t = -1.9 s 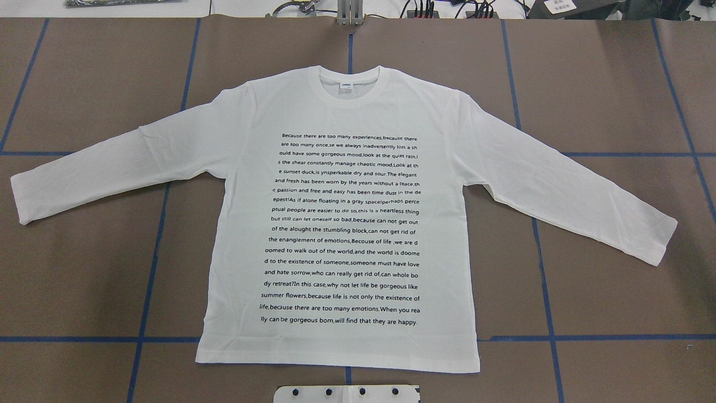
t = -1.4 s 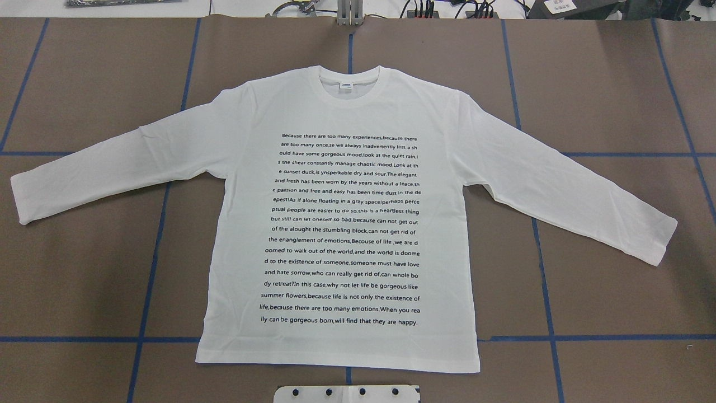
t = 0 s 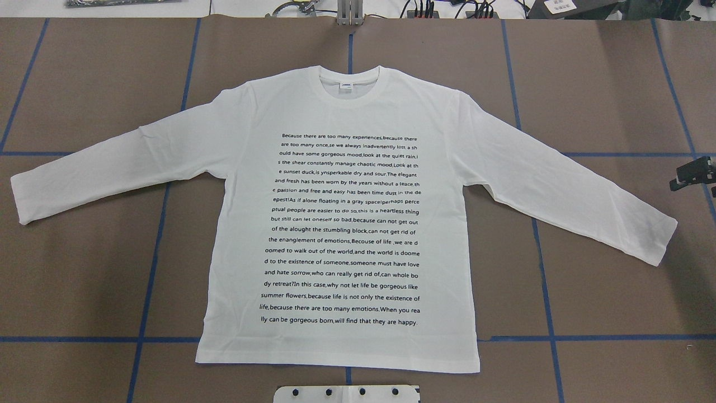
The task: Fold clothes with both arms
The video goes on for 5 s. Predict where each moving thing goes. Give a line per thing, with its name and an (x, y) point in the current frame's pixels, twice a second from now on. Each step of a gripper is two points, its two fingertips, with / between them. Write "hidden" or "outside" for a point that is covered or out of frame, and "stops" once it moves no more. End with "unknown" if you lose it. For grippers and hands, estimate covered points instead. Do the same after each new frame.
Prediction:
white printed long-sleeve shirt: (343, 212) (343, 212) (343, 212) (343, 212) (343, 212) (343, 212) (340, 211) (331, 209) (322, 210) (317, 212) (314, 213)
robot's right gripper: (673, 186)/(712, 192) (661, 209)/(693, 217) (664, 217)/(692, 224) (657, 216)/(684, 224) (662, 220)/(676, 225) (665, 220)/(666, 221) (627, 187)/(628, 188) (532, 137)/(533, 138) (419, 123)/(419, 124) (316, 133)/(317, 134) (272, 164)/(273, 165)

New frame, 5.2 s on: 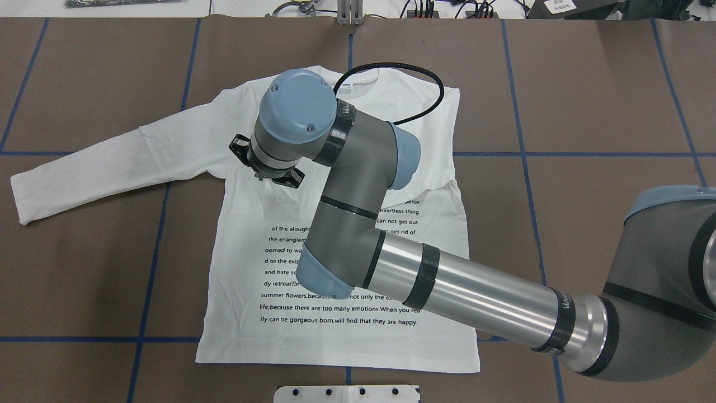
robot's left gripper: outside outside outside outside outside outside outside outside/(8, 164) outside/(13, 165) outside/(21, 166) outside/(27, 173)
robot's right gripper: (261, 173)/(262, 174) (252, 182)/(253, 183) (242, 176)/(244, 176) (238, 166)/(239, 167) (231, 158)/(232, 159) (222, 147)/(239, 158) (216, 126)/(249, 152) (304, 109)/(338, 140) (426, 120)/(463, 146) (513, 137)/(551, 156) (526, 143)/(565, 161)

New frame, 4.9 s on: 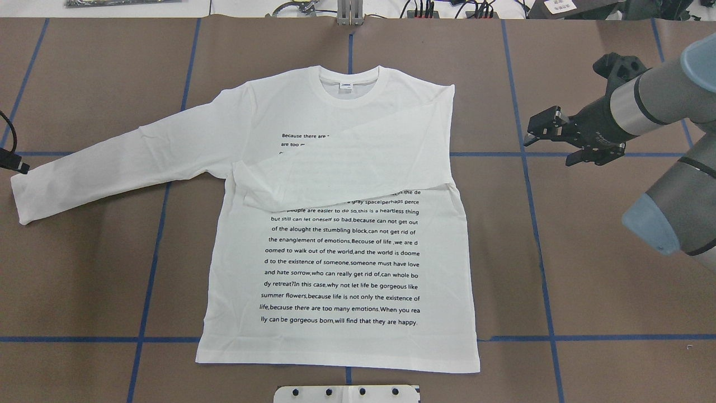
white printed long-sleeve shirt: (312, 214) (312, 214) (312, 214) (312, 214) (312, 214) (312, 214) (313, 214) (316, 213) (330, 216) (339, 219) (343, 222)
robot's left gripper: outside/(25, 171) (2, 175)/(30, 179) (3, 179)/(28, 182) (5, 182)/(25, 184) (8, 184)/(20, 185) (13, 185)/(15, 185) (25, 175)/(26, 175) (72, 146)/(72, 146) (225, 149)/(225, 149) (350, 125)/(350, 125) (426, 125)/(426, 125)
robot's right gripper: (526, 142)/(565, 160) (526, 143)/(565, 161) (527, 143)/(566, 161) (527, 143)/(566, 161) (527, 143)/(566, 161) (527, 143)/(566, 161) (529, 144)/(567, 162) (542, 146)/(581, 163) (560, 146)/(599, 164) (570, 149)/(609, 165) (603, 151)/(643, 166)

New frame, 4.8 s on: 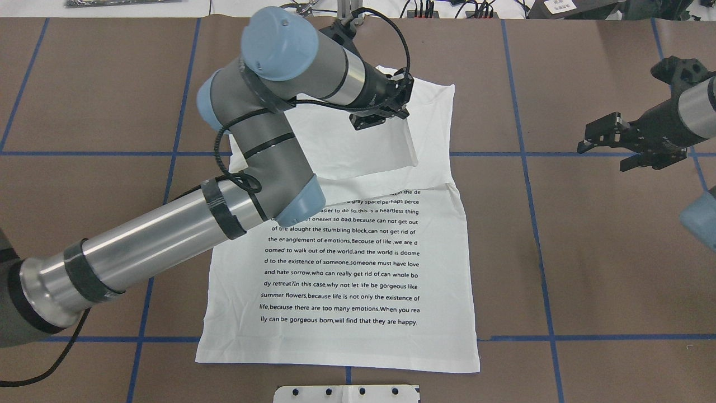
robot's left gripper: (403, 115)/(403, 115) (442, 148)/(442, 148) (452, 165)/(452, 165) (455, 164)/(460, 162) (443, 172)/(470, 155) (357, 186)/(385, 175) (264, 170)/(292, 166) (230, 161)/(258, 159) stops
robot's right gripper: (580, 150)/(620, 166) (626, 153)/(666, 165) (634, 153)/(674, 166) (635, 154)/(676, 167) (616, 154)/(655, 171) (531, 190)/(567, 214) (478, 253)/(513, 283) (458, 319)/(494, 351) (451, 342)/(484, 373) (455, 345)/(481, 371) (459, 346)/(482, 369)

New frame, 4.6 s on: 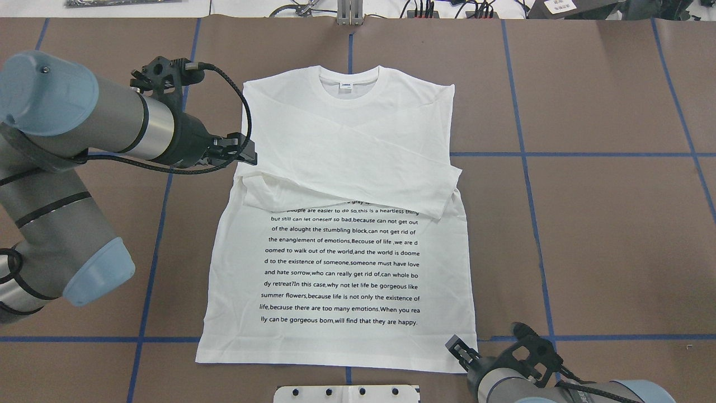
robot's left gripper: (227, 162)/(256, 159) (228, 162)/(256, 159) (228, 162)/(256, 159) (227, 162)/(256, 159) (223, 185)/(252, 178) (209, 264)/(236, 254) (207, 325)/(234, 314) (207, 347)/(233, 337) (208, 369)/(234, 359) (206, 374)/(230, 365) (213, 371)/(223, 367)
robot's right gripper: (456, 345)/(482, 370) (460, 347)/(481, 367) (465, 353)/(477, 364) (471, 360)/(472, 361) (487, 361)/(488, 362) stops

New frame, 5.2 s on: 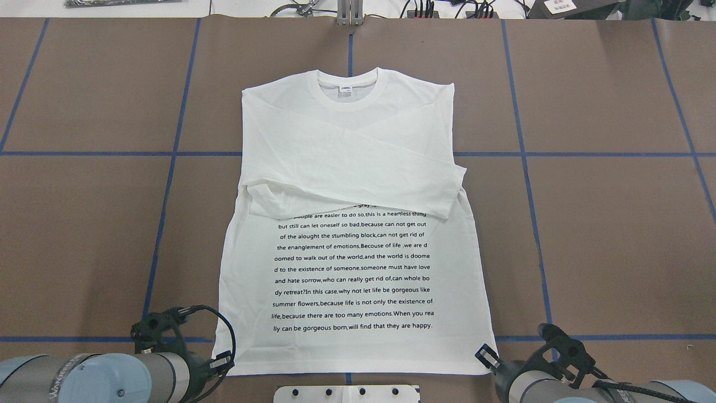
white printed long-sleeve shirt: (352, 228) (351, 229) (352, 227) (351, 195) (351, 179) (350, 164) (350, 154) (351, 150) stops
robot's left gripper: (218, 370)/(219, 369) (219, 373)/(220, 372) (228, 352)/(230, 351) (232, 249)/(233, 249) (224, 172)/(226, 172) (234, 131)/(235, 130) (234, 118)/(235, 117) (234, 107)/(235, 106) (234, 102)/(235, 102) (234, 99)/(235, 98) (237, 96)/(238, 96)
robot's right gripper: (492, 362)/(493, 363) (489, 362)/(490, 363) (496, 339)/(497, 340) (483, 260)/(484, 261) (479, 180)/(480, 181) (469, 125)/(470, 126) (461, 98)/(462, 99) (465, 89)/(466, 90) stops

